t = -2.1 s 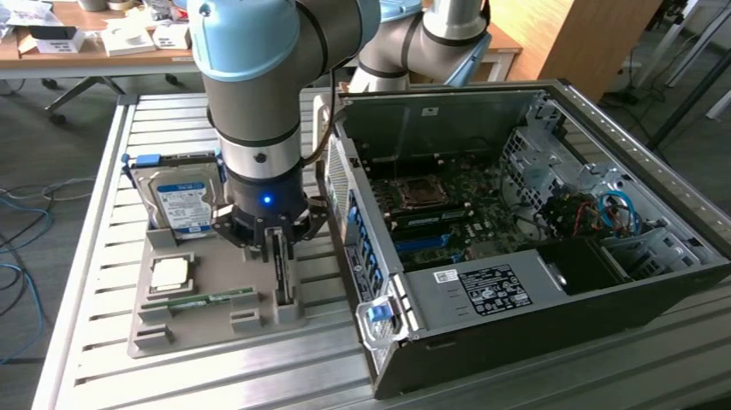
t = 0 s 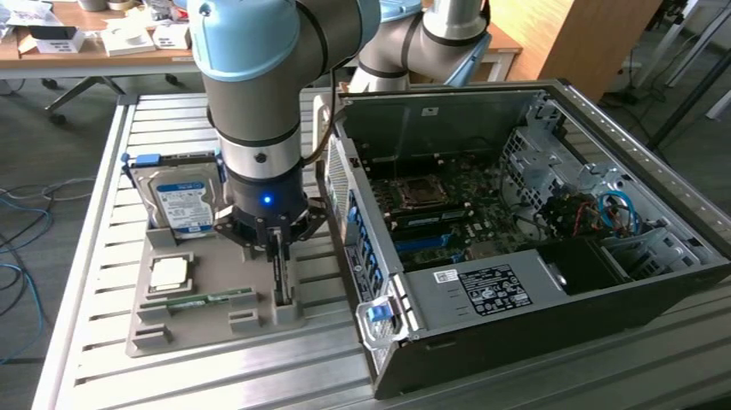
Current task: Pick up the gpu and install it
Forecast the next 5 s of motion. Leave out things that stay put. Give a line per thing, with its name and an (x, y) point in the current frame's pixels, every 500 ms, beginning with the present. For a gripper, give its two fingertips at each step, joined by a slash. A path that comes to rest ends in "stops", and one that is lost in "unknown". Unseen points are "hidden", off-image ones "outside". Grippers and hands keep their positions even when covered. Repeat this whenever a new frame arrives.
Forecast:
graphics card with black fan: (280, 257) (280, 257) (280, 257) (279, 250) (277, 242) (276, 234) (275, 226) (274, 216) (273, 203) (272, 191) (271, 179)
gripper: (285, 254)/(272, 255) (285, 254)/(272, 256) (285, 254)/(272, 256) (285, 251)/(272, 253) (284, 245)/(271, 246) (283, 236)/(270, 238) (282, 225)/(269, 227) (281, 213)/(267, 215) (280, 200)/(265, 202) (279, 187)/(264, 188) (278, 173)/(262, 174)

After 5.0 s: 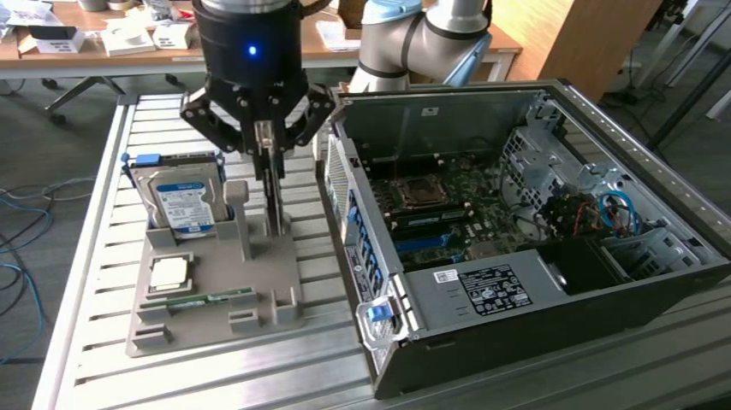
graphics card with black fan: (271, 179) (270, 163) (269, 148) (267, 134) (267, 133) (284, 133) (305, 132) (329, 130) (352, 129) (375, 129) (399, 127)
gripper: (278, 173)/(262, 174) (276, 157)/(260, 159) (275, 143)/(258, 144) (274, 132)/(257, 133) (274, 131)/(257, 133) (287, 130)/(270, 131) (310, 128)/(294, 129) (333, 126)/(316, 127) (355, 124)/(339, 125) (376, 122)/(360, 123) (396, 120)/(381, 122)

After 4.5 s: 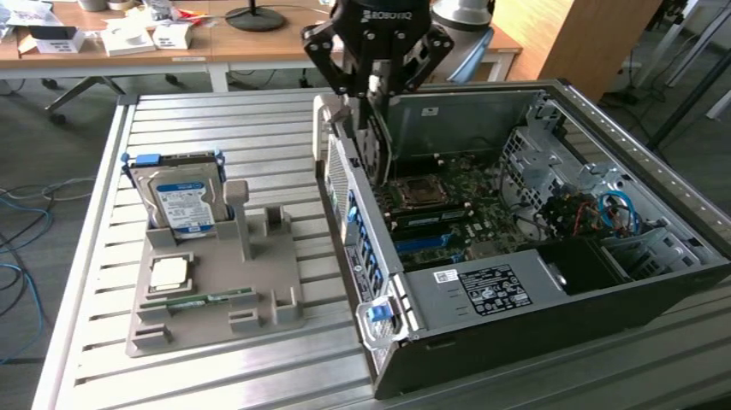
graphics card with black fan: (375, 129) (399, 127) (423, 125) (459, 122) (468, 122) (469, 122) (472, 122) (476, 122) stops
gripper: (376, 122)/(360, 123) (396, 120)/(381, 122) (416, 119)/(401, 120) (473, 114)/(460, 114) (477, 113)/(464, 114) (479, 113)/(466, 114) (480, 113)/(467, 114) (482, 113)/(469, 113) (491, 112)/(478, 113) stops

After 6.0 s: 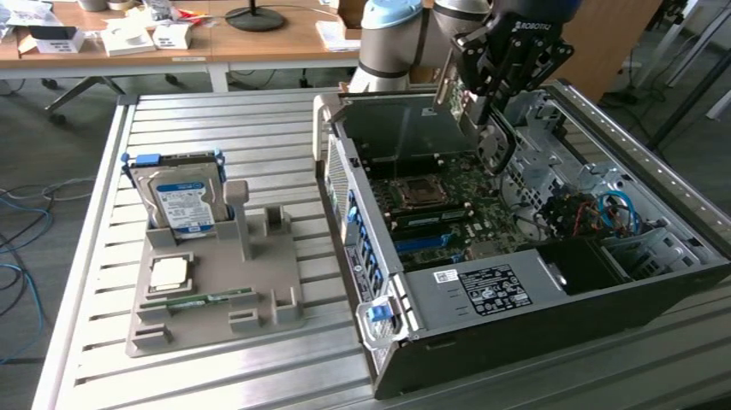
graphics card with black fan: (479, 124) (485, 124) (493, 123) (497, 122) stops
gripper: (489, 116)/(476, 117) (496, 116)/(484, 117) (507, 116)/(495, 117) stops

